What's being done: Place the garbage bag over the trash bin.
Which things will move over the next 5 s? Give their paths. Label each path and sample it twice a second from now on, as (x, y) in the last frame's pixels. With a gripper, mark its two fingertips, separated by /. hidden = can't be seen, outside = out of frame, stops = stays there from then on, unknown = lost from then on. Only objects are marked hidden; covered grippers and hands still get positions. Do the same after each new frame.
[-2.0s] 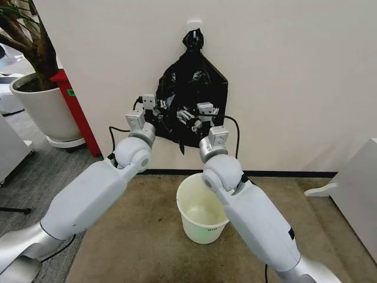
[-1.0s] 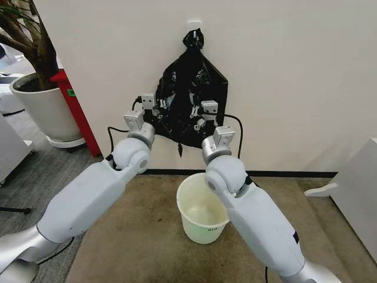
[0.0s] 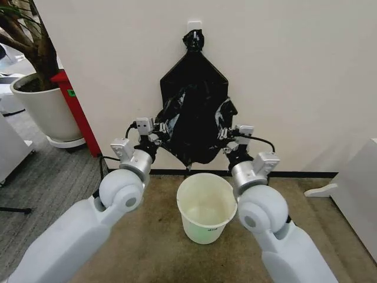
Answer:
black plastic garbage bag: (195, 124) (209, 127) (211, 141) (217, 149) (223, 152) (213, 155) (207, 164) (203, 175) (201, 187) (201, 199) (201, 207)
robot's left gripper: (167, 115)/(167, 115) (184, 121)/(185, 121) (185, 129)/(185, 129) (189, 135)/(189, 135) (196, 146)/(196, 146) (184, 147)/(184, 147) (177, 154)/(177, 154) (172, 171)/(172, 171) (169, 187)/(169, 187) (171, 199)/(171, 199) (169, 206)/(169, 206)
robot's right gripper: (220, 119)/(220, 119) (234, 108)/(233, 108) (237, 117)/(237, 117) (240, 121)/(240, 121) (238, 130)/(238, 130) (230, 134)/(230, 134) (220, 145)/(220, 145) (228, 161)/(228, 161) (224, 183)/(224, 183) (229, 197)/(229, 197) (231, 211)/(231, 211)

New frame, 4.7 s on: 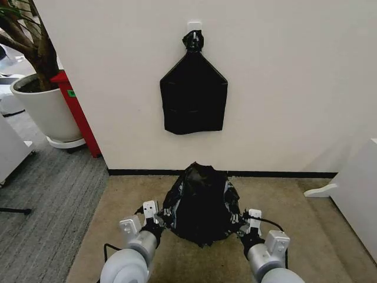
black plastic garbage bag: (201, 205) (201, 208) (199, 210) (199, 212) (200, 213) (201, 212) stops
robot's left gripper: (170, 205)/(170, 205) (168, 206)/(168, 206) (164, 208)/(164, 208) (156, 212)/(156, 212) (163, 213)/(163, 213) (165, 207)/(165, 207) (164, 205)/(164, 205) (166, 203)/(167, 203) (153, 200)/(162, 199) (149, 207)/(171, 204) (118, 196)/(144, 187)
robot's right gripper: (230, 207)/(230, 207) (233, 208)/(233, 208) (236, 208)/(236, 208) (238, 216)/(238, 216) (235, 217)/(235, 217) (236, 214)/(236, 214) (240, 215)/(240, 215) (240, 215)/(240, 215) (248, 216)/(237, 213) (263, 214)/(239, 208) (231, 149)/(213, 163)

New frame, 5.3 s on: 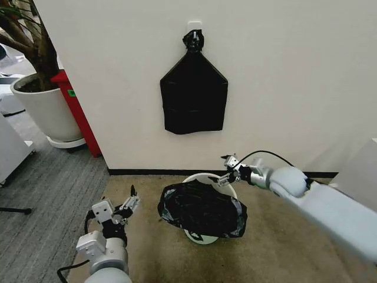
black plastic garbage bag: (203, 210) (203, 210) (203, 211) (200, 213) (196, 215) (195, 212) (197, 199) (197, 197) (195, 200) (194, 203) (195, 204)
pale green trash bin: (206, 208) (206, 208) (206, 208) (204, 209) (202, 211) (203, 208) (207, 197) (208, 197) (208, 203) (208, 210) (209, 212)
robot's left gripper: (104, 199)/(131, 187) (110, 205)/(136, 193) (106, 204)/(133, 192) (109, 204)/(135, 192) (109, 206)/(136, 194) (110, 205)/(137, 194) (112, 205)/(139, 194) (118, 205)/(144, 195) (124, 206)/(149, 197) (121, 210)/(147, 201) (122, 208)/(148, 200)
robot's right gripper: (220, 158)/(209, 175) (213, 160)/(206, 178) (200, 173)/(197, 191) (200, 180)/(198, 193) (196, 182)/(196, 186) (200, 180)/(200, 182) (213, 174)/(213, 174) (233, 194)/(233, 194) (237, 205)/(237, 205) (229, 202)/(229, 202) (236, 196)/(230, 196)

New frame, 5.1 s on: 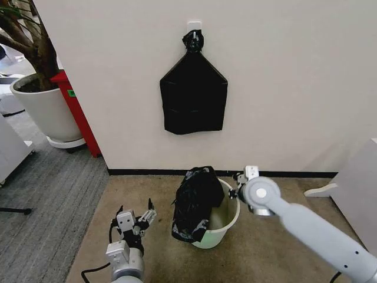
black plastic garbage bag: (196, 203) (196, 203) (196, 203) (196, 203) (195, 203) (194, 202) (193, 201) (193, 200) (190, 198) (188, 198) (186, 198)
pale green trash bin: (210, 212) (210, 212) (210, 212) (210, 212) (209, 212) (207, 211) (207, 209) (207, 208) (204, 205) (201, 204) (199, 203)
robot's left gripper: (123, 208)/(149, 200) (152, 192)/(172, 187) (169, 204)/(188, 200) (172, 194)/(188, 190) (175, 199)/(193, 196) (173, 204)/(191, 202) (182, 203)/(189, 202) (183, 203)/(183, 203) (179, 195)/(179, 195) (173, 197)/(174, 197) (174, 197)/(175, 197)
robot's right gripper: (239, 192)/(231, 191) (240, 155)/(216, 159) (234, 157)/(208, 164) (231, 161)/(206, 168) (230, 162)/(206, 169) (230, 163)/(205, 170) (229, 162)/(204, 168) (223, 175)/(199, 177) (223, 183)/(201, 183) (216, 191)/(197, 190) (207, 191)/(195, 190)

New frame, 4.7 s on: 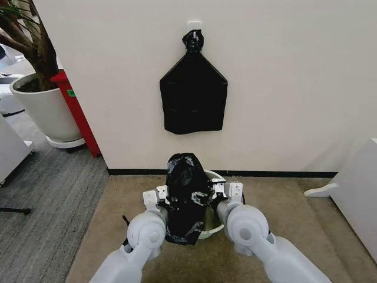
black plastic garbage bag: (187, 199) (186, 198) (188, 196) (189, 194) (190, 191) (188, 185) (186, 180) (184, 179) (184, 183) (184, 176) (185, 177)
pale green trash bin: (200, 204) (199, 203) (200, 205) (202, 207) (200, 205) (194, 199) (187, 192) (182, 187) (182, 184) (183, 175) (184, 174)
robot's left gripper: (174, 197)/(174, 197) (174, 196)/(174, 196) (174, 197)/(174, 196) (173, 199)/(174, 199) (174, 201)/(174, 201) (164, 197)/(165, 196) (154, 187)/(154, 187) (151, 183)/(152, 183) (150, 183)/(151, 183) (155, 180)/(156, 180) (159, 185)/(160, 185)
robot's right gripper: (212, 191)/(194, 190) (205, 189)/(199, 189) (201, 189)/(201, 189) (211, 178)/(210, 178) (219, 174)/(219, 174) (229, 171)/(229, 171) (234, 179)/(234, 179) (229, 192)/(229, 192) (221, 209)/(221, 210) (213, 223)/(213, 223) (215, 221)/(215, 221)

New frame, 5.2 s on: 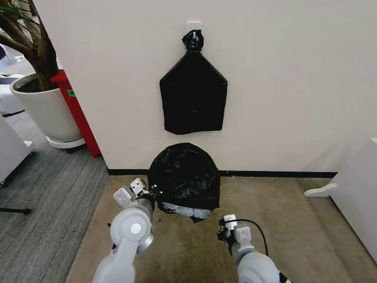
black plastic garbage bag: (184, 180) (174, 173) (176, 172) (181, 172) (183, 172) (181, 173) (180, 174) (182, 179) (185, 184) (190, 188) (197, 190)
pale green trash bin: (184, 177) (174, 170) (176, 170) (181, 170) (182, 170) (180, 171) (178, 171) (180, 176) (184, 183) (190, 187) (197, 189)
robot's left gripper: (156, 185)/(156, 185) (145, 177)/(145, 176) (150, 179)/(150, 179) (156, 181)/(156, 181) (156, 183)/(157, 182) (153, 181)/(153, 181) (149, 181)/(150, 181) (148, 179)/(149, 179) (158, 185)/(159, 185) (157, 188)/(158, 188) (168, 182)/(168, 182)
robot's right gripper: (220, 220)/(219, 220) (221, 206)/(209, 204) (212, 208)/(194, 197) (203, 211)/(185, 201) (207, 215)/(188, 207) (219, 222)/(201, 215) (239, 219)/(218, 212) (238, 220)/(217, 213) (212, 213)/(193, 206) (216, 172)/(195, 171) (193, 174)/(185, 174)

